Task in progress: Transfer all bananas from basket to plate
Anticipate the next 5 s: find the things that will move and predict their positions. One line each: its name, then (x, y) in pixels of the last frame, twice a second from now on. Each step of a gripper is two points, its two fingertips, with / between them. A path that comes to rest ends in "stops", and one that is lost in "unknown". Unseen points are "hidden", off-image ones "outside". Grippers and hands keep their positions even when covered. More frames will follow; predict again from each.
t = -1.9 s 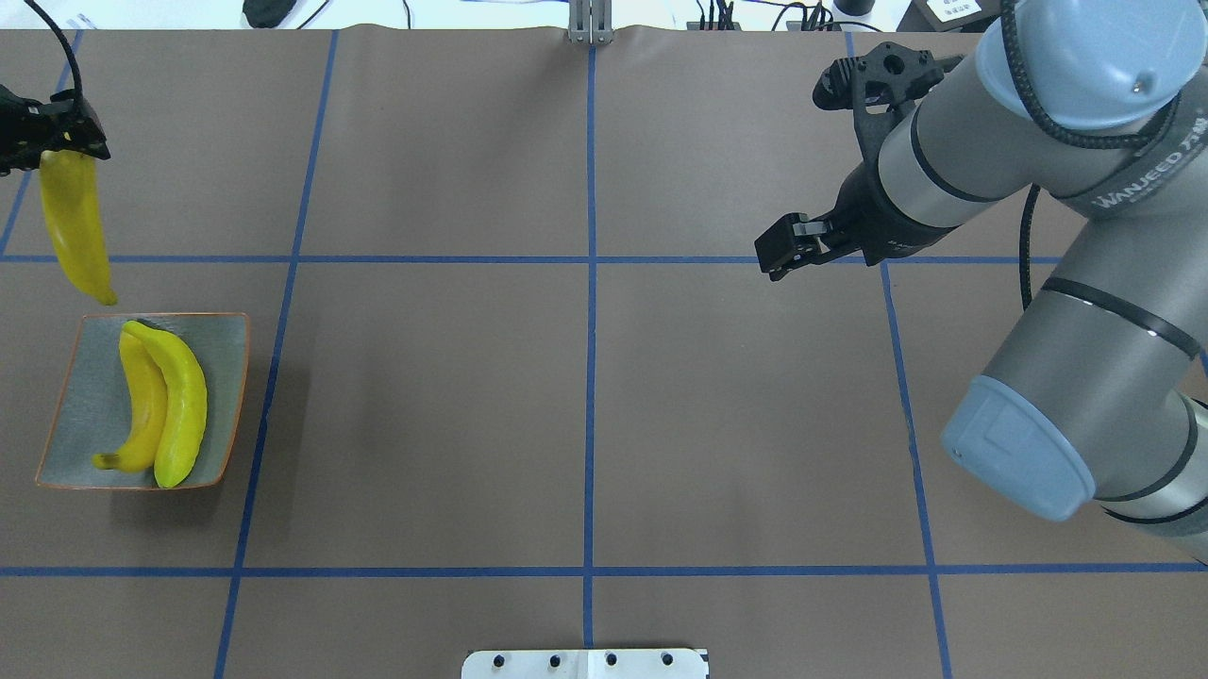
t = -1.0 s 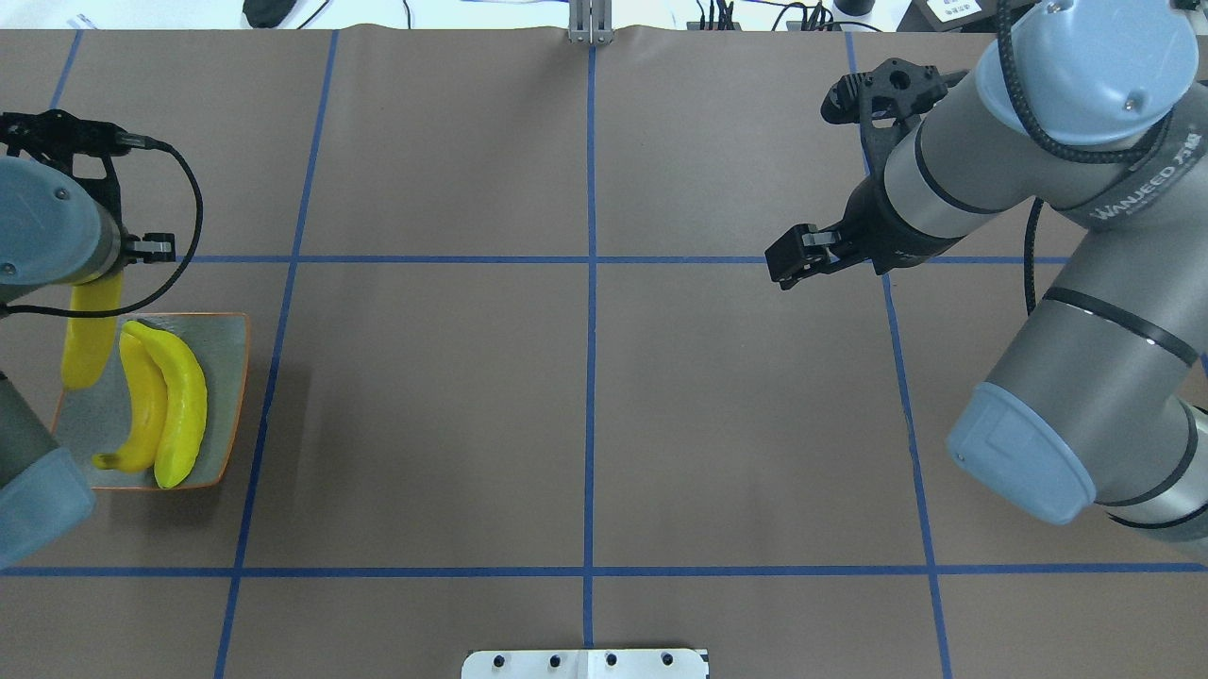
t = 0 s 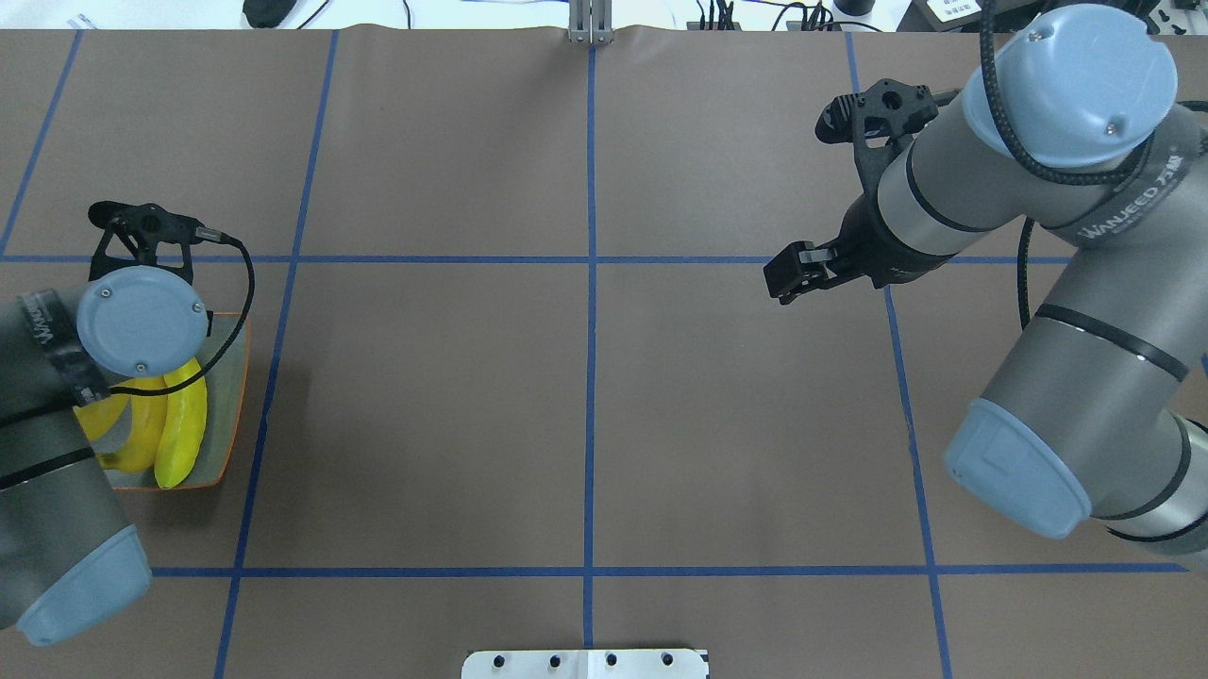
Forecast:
yellow banana: (123, 373) hidden hidden hidden (160, 372) stops
robot's left gripper: (106, 310)/(149, 315) (134, 325)/(174, 332) (142, 325)/(185, 333) (130, 316)/(217, 333) (138, 265)/(229, 285) (147, 222)/(243, 236) (151, 213)/(245, 228) (153, 215)/(247, 229) (156, 215)/(250, 229) (161, 213)/(254, 227) (171, 207)/(264, 222)
robot's right gripper: (785, 294)/(870, 278) (786, 298)/(871, 283) (786, 300)/(870, 284) (785, 301)/(870, 285) (788, 299)/(874, 283) (866, 286)/(952, 266) (1108, 263)/(1191, 229) outside outside outside outside

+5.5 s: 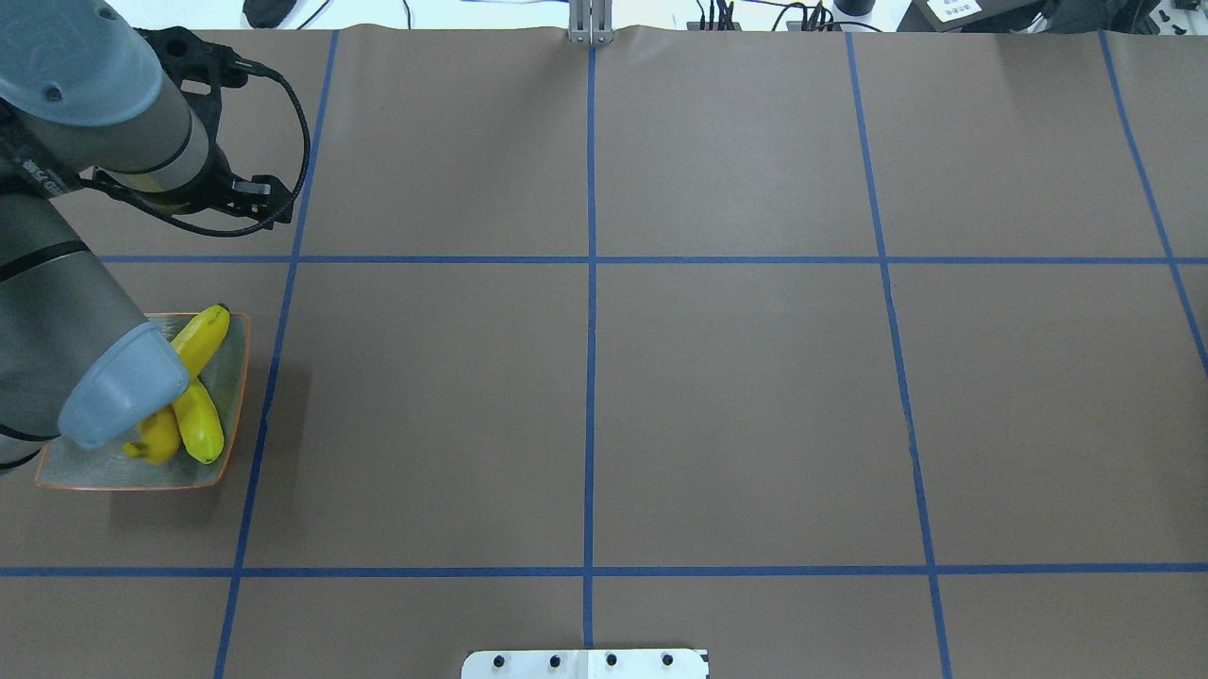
yellow banana: hidden hidden hidden hidden hidden hidden (1197, 32) (1069, 77) (902, 148) (790, 213) (727, 253)
robot's left gripper: (175, 206)/(267, 220) (179, 205)/(270, 220) (180, 205)/(271, 219) (181, 205)/(271, 219) (180, 205)/(271, 219) (178, 208)/(269, 221) (190, 204)/(278, 217) (250, 184)/(330, 182) (328, 179)/(397, 156) (424, 202)/(480, 157) (508, 224)/(559, 165)
robot's right gripper: outside outside outside outside outside outside outside (1076, 124)/(1111, 109) (893, 194)/(927, 185) (781, 260)/(818, 259) (697, 307)/(735, 309)

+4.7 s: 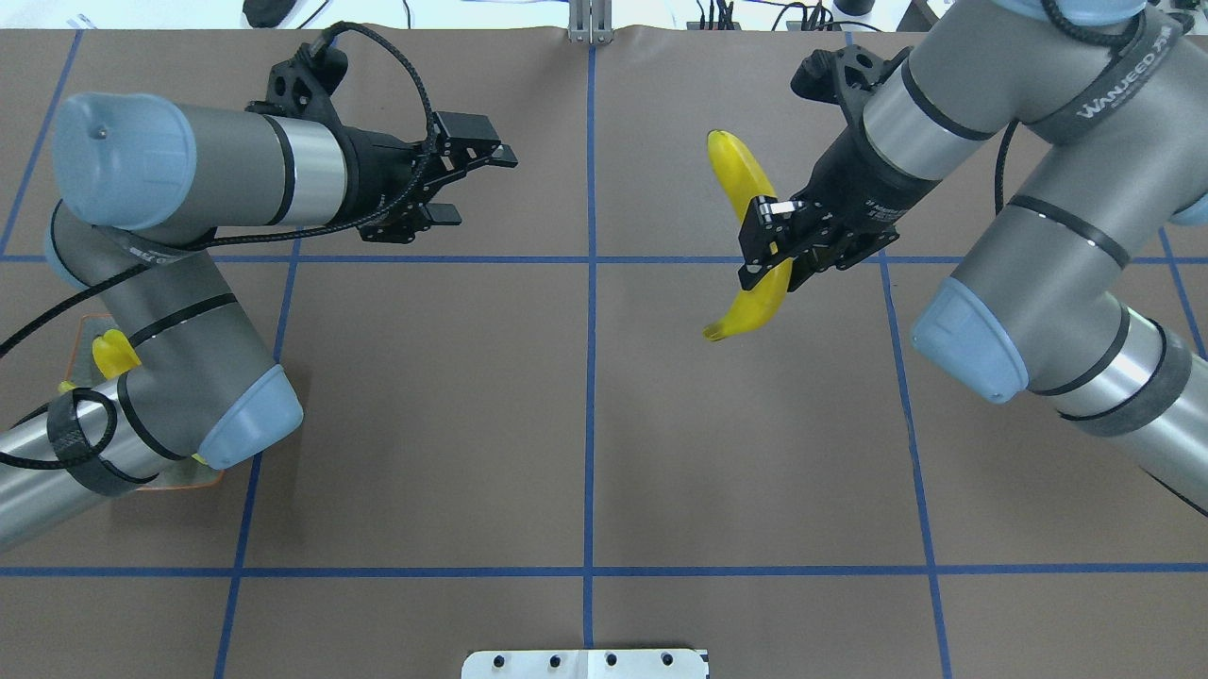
yellow banana: (757, 234) (712, 262) (667, 291) (650, 304) (644, 314) (642, 326) (642, 332) stops
robot's left gripper: (457, 211)/(509, 159) (525, 237)/(577, 177) (560, 249)/(612, 183) (573, 259)/(625, 194) (588, 280)/(641, 217) (600, 301)/(654, 239) (611, 299)/(658, 244) (619, 294)/(658, 250) (628, 289)/(662, 250) stops
robot's right gripper: (751, 279)/(788, 280) (678, 317)/(717, 318) (655, 341)/(694, 342) (641, 354)/(680, 353) (634, 356)/(674, 356) (630, 359)/(670, 359) (630, 363)/(670, 363) (631, 365)/(671, 364) (632, 365)/(672, 365) (632, 366)/(672, 366) (621, 361)/(691, 360)

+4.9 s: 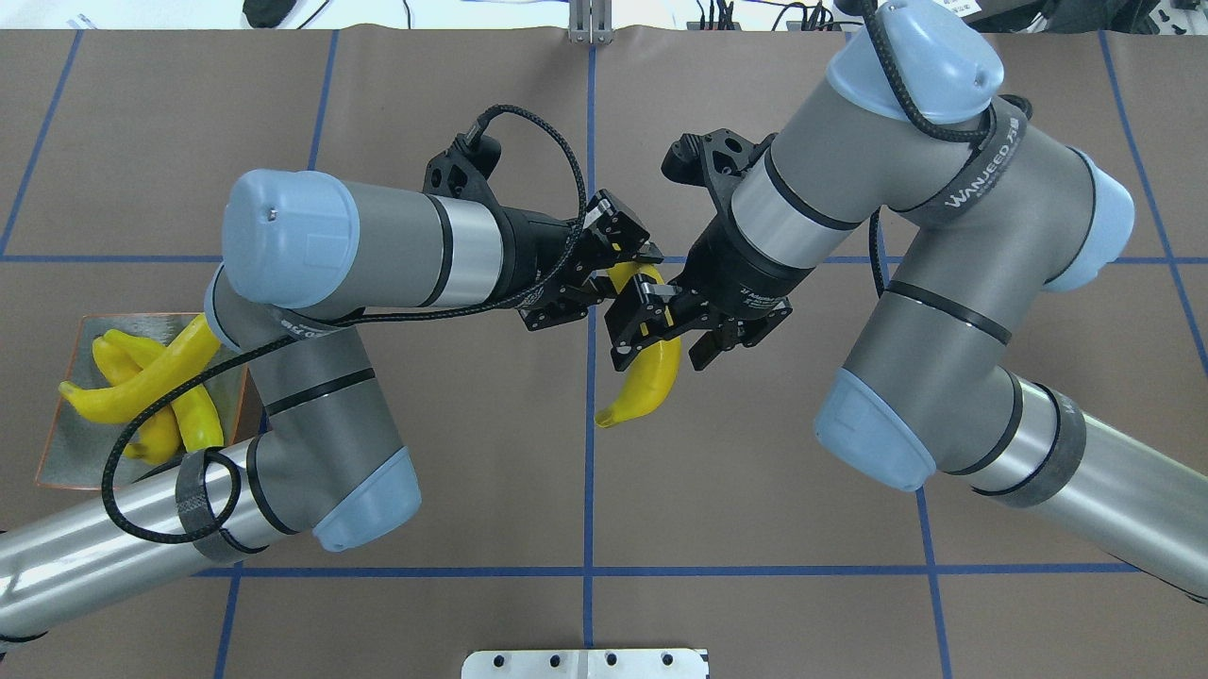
yellow banana: (646, 338) (588, 322) (526, 308) (399, 317) (286, 323) (209, 347) (148, 368) (138, 376) (138, 384) (138, 392) (151, 394)
robot's left gripper: (630, 286)/(657, 256) (615, 283)/(641, 253) (516, 265)/(542, 238) (408, 268)/(438, 251) (297, 282)/(327, 271) (206, 313)/(234, 309) (178, 331)/(205, 331) (160, 347)/(187, 349) (159, 360)/(187, 363) (167, 361)/(195, 364) (161, 358)/(201, 363)
robot's right gripper: (622, 362)/(688, 362) (651, 308)/(732, 314) (764, 234)/(841, 252) (781, 228)/(858, 247) (765, 250)/(842, 263) (761, 256)/(837, 267) stops

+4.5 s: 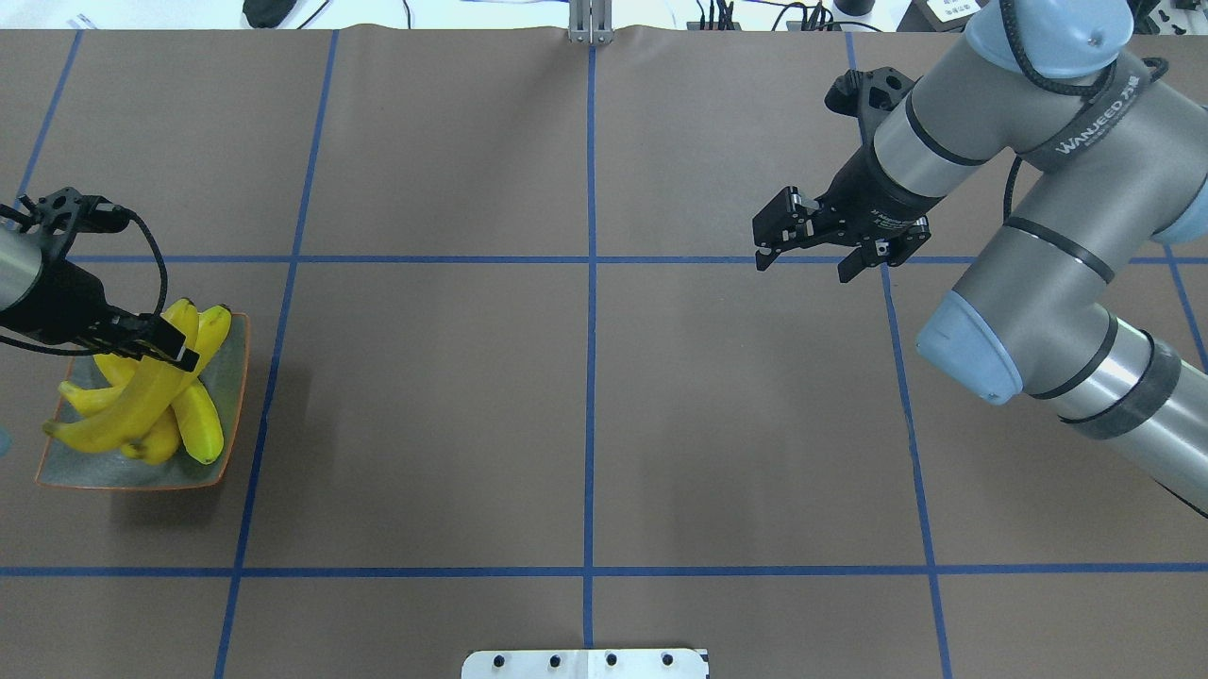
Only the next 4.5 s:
yellow banana: (138, 392) (152, 394) (164, 396) stops
robot's left gripper: (167, 361)/(195, 364) (159, 358)/(202, 363) (150, 353)/(208, 360) (126, 293)/(187, 294) outside/(58, 216) outside outside outside outside outside
robot's right gripper: (763, 263)/(838, 274) (762, 263)/(838, 273) (763, 263)/(838, 274) (771, 253)/(847, 262) (800, 222)/(877, 228) (981, 219)/(1059, 205) outside outside outside outside

